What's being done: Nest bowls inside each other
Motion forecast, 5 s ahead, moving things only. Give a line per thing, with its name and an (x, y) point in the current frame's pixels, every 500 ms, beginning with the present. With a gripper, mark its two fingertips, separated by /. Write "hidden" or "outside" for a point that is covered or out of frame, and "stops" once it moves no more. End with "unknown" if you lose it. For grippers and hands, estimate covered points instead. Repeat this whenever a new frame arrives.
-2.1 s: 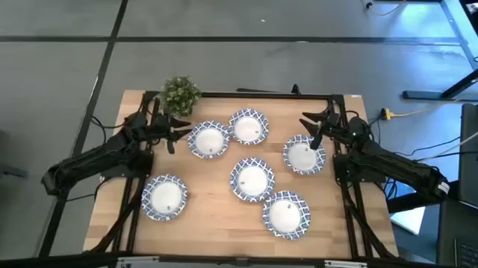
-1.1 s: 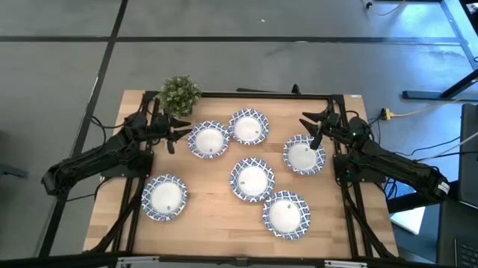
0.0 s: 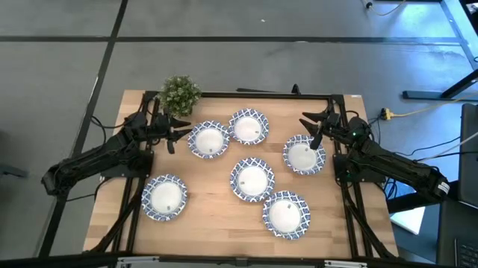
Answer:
robot's right gripper: (300, 119)/(302, 114) (300, 119)/(302, 114) (300, 119)/(302, 114) (300, 119)/(302, 114) (300, 119)/(302, 114) (301, 116)/(303, 111) (307, 115)/(310, 109) (312, 119)/(315, 113) (312, 119)/(315, 113) (312, 119)/(315, 114) (313, 130)/(316, 127)

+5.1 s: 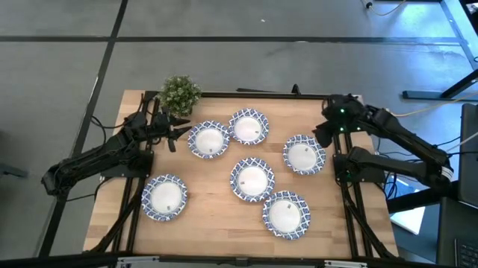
blue-patterned paper bowl: (304, 155) (304, 155) (304, 155) (304, 155) (304, 155) (304, 155) (304, 155) (302, 156) (299, 156) (293, 148) (276, 128)
robot's right gripper: (313, 132)/(316, 129) (313, 135)/(318, 132) (314, 136)/(318, 133) (313, 141)/(320, 136) (308, 143)/(317, 135) (311, 150)/(321, 143) (310, 150)/(321, 143) (312, 146)/(315, 144) (313, 145)/(314, 145) (306, 138)/(307, 138) (291, 116)/(292, 115)

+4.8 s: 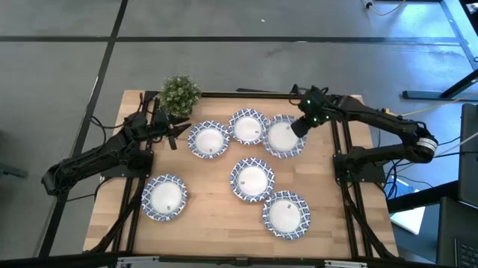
blue-patterned paper bowl: (285, 136) (263, 123) (250, 122) (250, 125) stops
robot's right gripper: (299, 125)/(300, 124) (279, 109)/(279, 108) (262, 111)/(263, 111) (261, 111)/(261, 110) (259, 112)/(262, 108) (258, 131)/(260, 126) (259, 141)/(260, 136) (259, 158)/(260, 152) (261, 164)/(262, 158) stops

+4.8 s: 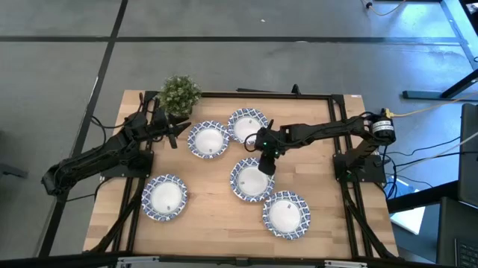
blue-patterned paper bowl: (252, 179) (252, 179) (252, 179) (252, 179) (252, 179) (253, 178) (253, 176) (250, 173) (245, 154) (246, 130) (248, 124)
robot's right gripper: (261, 162)/(263, 156) (260, 163)/(263, 154) (259, 159)/(265, 148) (259, 164)/(264, 153) (261, 166)/(265, 155) (262, 164)/(265, 156) (263, 161)/(263, 160) (260, 159)/(260, 159) (254, 139)/(254, 139) (258, 115)/(258, 115) (260, 109)/(260, 109)

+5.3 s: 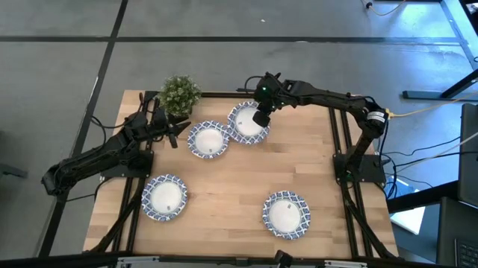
robot's right gripper: (258, 109)/(259, 108) (256, 115)/(258, 112) (255, 117)/(257, 112) (261, 128)/(263, 122) (272, 141)/(274, 135) (285, 165)/(286, 160) (292, 188)/(293, 182) (293, 196)/(294, 191) (292, 201)/(294, 190) (286, 203)/(289, 191) (289, 197)/(293, 185)

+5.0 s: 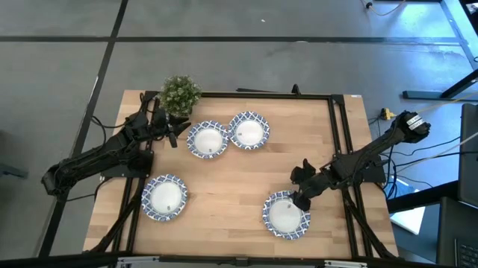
blue-patterned paper bowl: (286, 215) (286, 215) (288, 214) (288, 211) (284, 208) (271, 195) (261, 166) (251, 136) (248, 124) (250, 124) (252, 124)
robot's right gripper: (289, 197)/(293, 185) (294, 200)/(298, 188) (295, 200)/(297, 191) (295, 197)/(295, 195) (291, 195)/(291, 193) (277, 180)/(278, 179) (263, 155)/(263, 154) (261, 118)/(261, 116) (256, 117)/(256, 116) (262, 106)/(262, 106) (264, 111)/(264, 111)

